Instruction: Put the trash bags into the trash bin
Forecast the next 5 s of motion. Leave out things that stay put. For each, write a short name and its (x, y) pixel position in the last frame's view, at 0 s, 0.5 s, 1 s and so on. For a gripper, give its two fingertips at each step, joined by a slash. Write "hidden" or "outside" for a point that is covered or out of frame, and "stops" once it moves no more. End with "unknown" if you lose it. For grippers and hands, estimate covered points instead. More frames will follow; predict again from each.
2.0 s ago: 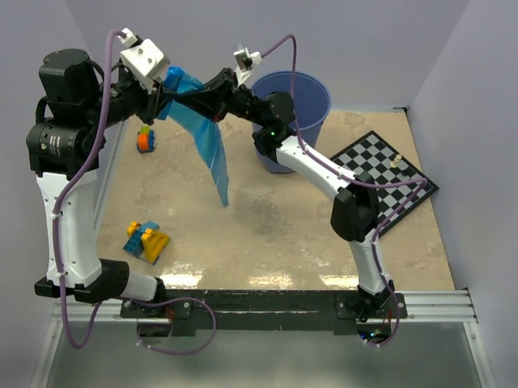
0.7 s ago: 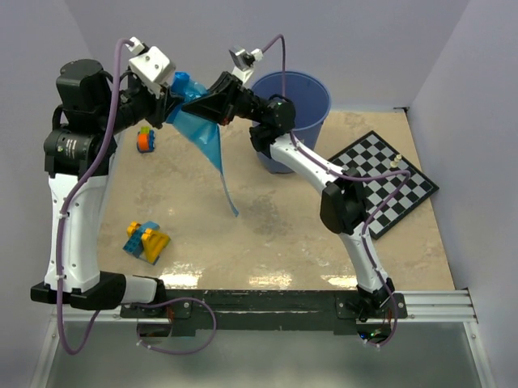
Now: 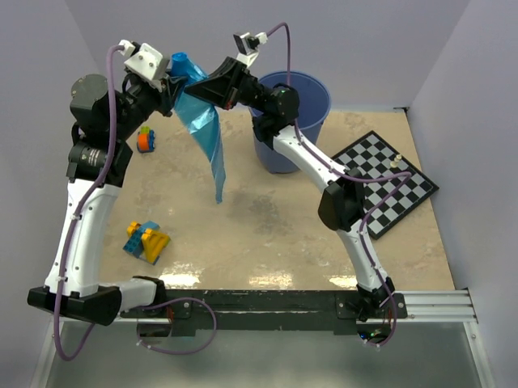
unrolled blue trash bag: (202, 121) (206, 123) (210, 128) (223, 121) (204, 110) (197, 114) (206, 130) (210, 140) (209, 142) (209, 142) (217, 135)
roll of blue trash bags: (176, 76) (173, 74) (174, 65) (155, 72) (156, 76) (165, 88) (169, 97) (171, 99) (172, 101) (175, 99) (182, 83)
robot's left gripper: (178, 72)/(183, 75) (175, 69)/(180, 72) (177, 60)/(183, 64) (149, 69)/(155, 73) (158, 69)/(163, 73) (166, 78)/(171, 83) (172, 91)/(177, 96) (174, 92)/(178, 97) (176, 94)/(180, 98) (177, 94)/(182, 99) (185, 79)/(189, 83)
robot's right gripper: (183, 90)/(183, 90) (186, 85)/(186, 85) (189, 89)/(189, 89) (195, 67)/(195, 64) (188, 90)/(198, 59) (174, 104)/(175, 82) (179, 105)/(177, 91) (177, 100)/(176, 89) (172, 106)/(170, 96) (176, 104)/(176, 104) (190, 96)/(190, 96)

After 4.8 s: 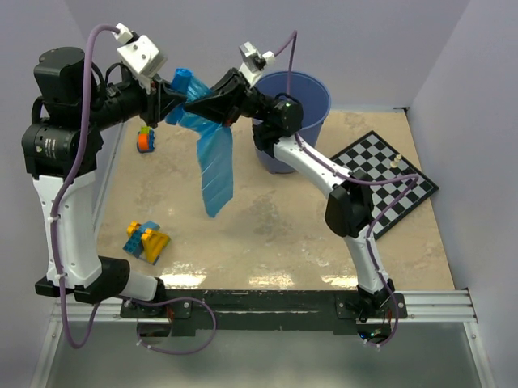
unrolled blue trash bag: (210, 144) (224, 125) (242, 100) (243, 103) (235, 103) (243, 95) (244, 91) (233, 106) (226, 138) (218, 170) (215, 189)
roll of blue trash bags: (177, 96) (187, 67) (189, 70) (181, 123) (187, 156) (193, 160) stops
robot's left gripper: (179, 89)/(183, 93) (190, 61)/(194, 65) (193, 52)/(198, 54) (175, 118)/(179, 120) (188, 156)/(194, 159) (173, 104)/(197, 126) (235, 150)/(245, 173) (247, 157)/(247, 157) (227, 208)/(227, 208) (224, 197)/(224, 197) (227, 190)/(227, 190)
robot's right gripper: (184, 106)/(184, 106) (197, 74)/(197, 74) (222, 50)/(222, 50) (233, 35)/(233, 35) (211, 24)/(211, 24) outside outside (234, 5)/(234, 4) (206, 126)/(215, 118) (225, 116)/(247, 95) (240, 194)/(240, 167)

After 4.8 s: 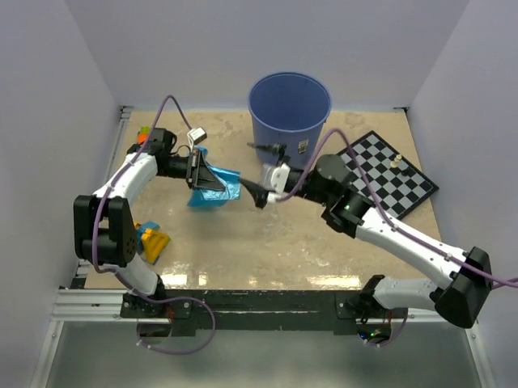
unrolled blue trash bag: (215, 187) (215, 191) (216, 195) (216, 199) (221, 194) (226, 189) (228, 186) (229, 185) (230, 185) (229, 181) (227, 180)
robot's left gripper: (225, 188)/(225, 188) (228, 189)/(228, 189) (228, 188)/(228, 188) (227, 188)/(227, 185) (173, 131)/(180, 137) (198, 143)/(203, 162) (213, 154)/(217, 169) (216, 163)/(216, 163) (223, 161)/(223, 161) (235, 153)/(235, 153) (242, 147)/(242, 147)
robot's right gripper: (239, 176)/(248, 144) (238, 196)/(232, 176) (239, 200)/(231, 185) (233, 185)/(233, 185) (233, 159)/(233, 159) (235, 165)/(235, 165) (235, 161)/(235, 161) (235, 161)/(235, 161) (233, 163)/(233, 163) (231, 155)/(231, 155) (237, 142)/(237, 142)

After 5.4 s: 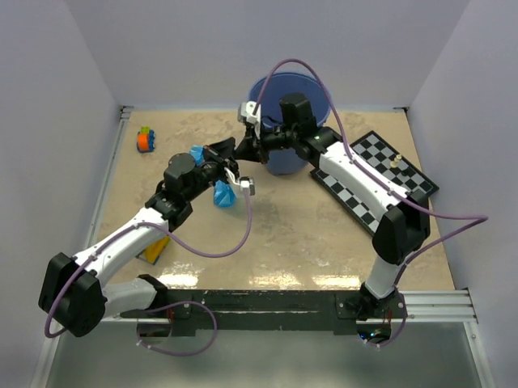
unrolled blue trash bag: (226, 184) (246, 188) (242, 177) (240, 181) (231, 182) (233, 183) (233, 181) (230, 185) (229, 186) (229, 185) (237, 173)
robot's left gripper: (235, 140)/(235, 140) (232, 136)/(232, 136) (222, 134)/(222, 134) (223, 136)/(223, 136) (227, 135)/(227, 135) (233, 139)/(233, 139) (233, 141)/(233, 141) (233, 136)/(233, 136) (231, 143)/(231, 143) (231, 143)/(231, 143) (230, 136)/(230, 136)
robot's right gripper: (232, 156)/(232, 156) (232, 148)/(232, 148) (242, 136)/(242, 135) (237, 149)/(240, 137) (226, 142)/(226, 142) (231, 147)/(231, 147) (231, 151)/(231, 151) (230, 150)/(230, 150) (233, 149)/(233, 149) (231, 137)/(231, 137) (230, 138)/(230, 138)

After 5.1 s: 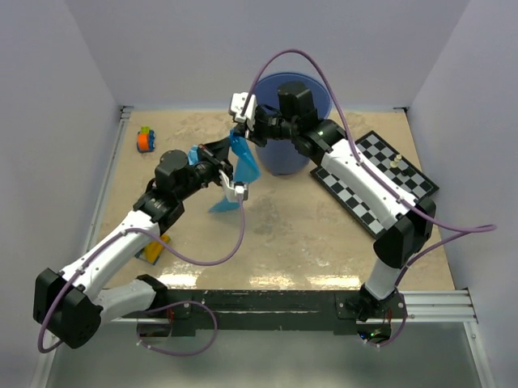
unrolled blue trash bag: (239, 171) (234, 182) (236, 184) (232, 180) (232, 171) (232, 167) (237, 164) (240, 168) (242, 176) (241, 177) (240, 183)
robot's left gripper: (230, 140)/(230, 140) (232, 133)/(232, 133) (232, 136)/(232, 136) (223, 135)/(223, 135) (200, 107)/(216, 131) (228, 146)/(230, 150) (231, 123)/(233, 125) (221, 108)/(223, 110) (219, 129)/(225, 143) (224, 142)/(227, 154) (225, 137)/(227, 144)
robot's right gripper: (231, 133)/(231, 133) (232, 142)/(232, 142) (227, 143)/(227, 143) (232, 138)/(232, 138) (234, 130)/(234, 130) (239, 122)/(239, 122) (243, 127)/(243, 127) (248, 125)/(248, 125) (247, 143)/(247, 143) (240, 142)/(240, 142) (239, 147)/(239, 147)

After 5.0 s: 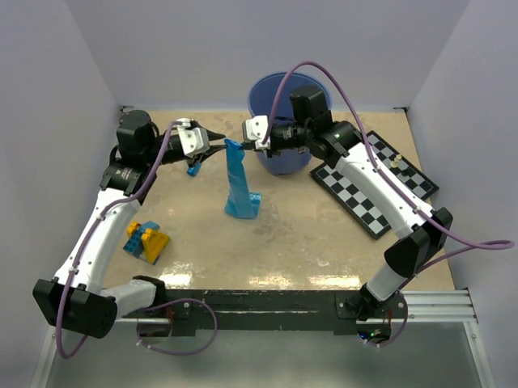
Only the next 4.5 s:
unrolled blue trash bag: (240, 183) (240, 180) (242, 175) (241, 173) (240, 170) (240, 173) (240, 179) (242, 179) stops
robot's left gripper: (225, 137)/(227, 144) (221, 133)/(226, 147) (230, 143)/(230, 143) (231, 143)/(231, 143) (228, 144)/(228, 144) (228, 144)/(228, 144) (228, 144)/(228, 144) (222, 141)/(222, 141) (227, 139)/(231, 149) (241, 140)/(243, 146)
robot's right gripper: (239, 147)/(239, 147) (240, 145)/(240, 145) (237, 139)/(237, 139) (235, 132)/(237, 122) (244, 130)/(249, 119) (232, 137)/(233, 132) (224, 146)/(224, 138) (233, 138)/(233, 138) (242, 140)/(242, 140) (240, 142)/(240, 142)

